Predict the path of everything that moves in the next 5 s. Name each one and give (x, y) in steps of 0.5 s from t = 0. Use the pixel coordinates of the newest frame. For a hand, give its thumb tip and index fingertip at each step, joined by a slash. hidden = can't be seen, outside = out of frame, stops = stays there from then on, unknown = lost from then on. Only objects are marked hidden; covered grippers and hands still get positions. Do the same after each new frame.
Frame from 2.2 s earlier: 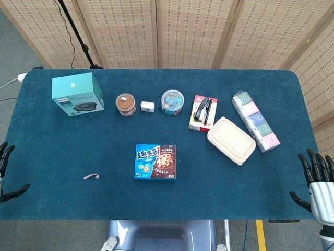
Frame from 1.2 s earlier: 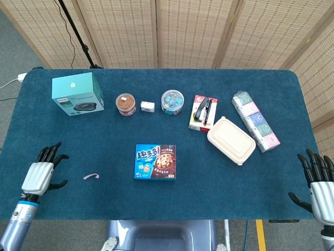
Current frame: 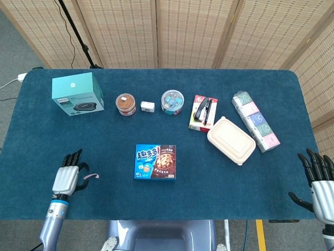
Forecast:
small pink paper strip: (91, 176) (91, 176) (91, 176) (92, 176) (92, 177) (90, 178) (92, 175) (113, 164) (135, 160) (144, 161) (147, 161)
left robot hand: (88, 180)/(89, 170) (89, 180)/(90, 173) (87, 178)/(89, 174) (87, 178)/(88, 174) (87, 177)/(88, 175) (86, 175)/(88, 173) (88, 172)/(90, 171) (110, 160)/(112, 158) (133, 155)/(135, 149) (143, 157)/(148, 144) (142, 155)/(150, 133)

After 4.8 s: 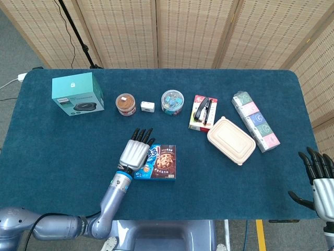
left robot hand: (147, 157)/(154, 139) (134, 150)/(141, 120) (70, 152)/(68, 119) (49, 157)/(40, 123) (46, 158)/(37, 124) (47, 160)/(40, 125) (47, 161)/(39, 125) (47, 161)/(40, 125) (48, 161)/(41, 126) stops
right robot hand: (289, 192)/(299, 152) (285, 193)/(292, 154) (267, 192)/(264, 155) (215, 164)/(214, 163) (176, 161)/(174, 158) (147, 158)/(144, 155) (139, 161)/(136, 158) (139, 162)/(136, 158) (144, 164)/(141, 161) (151, 160)/(148, 156) (153, 158)/(150, 154)

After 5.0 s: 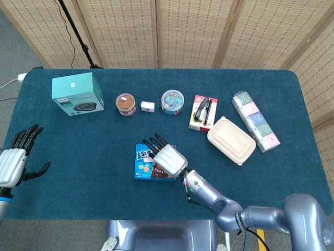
small pink paper strip: (149, 160) (152, 159) (151, 159) (154, 159) (156, 159) (157, 159) (159, 159) stops
right robot hand: (153, 158)/(150, 154) (157, 159)/(153, 156) (156, 159)/(153, 155) (158, 159)/(155, 155) (159, 160)/(156, 157) (160, 159)/(157, 155) (162, 158)/(159, 154) (164, 156)/(162, 152) (164, 157)/(162, 153) (162, 159)/(160, 156) (168, 152)/(164, 146)

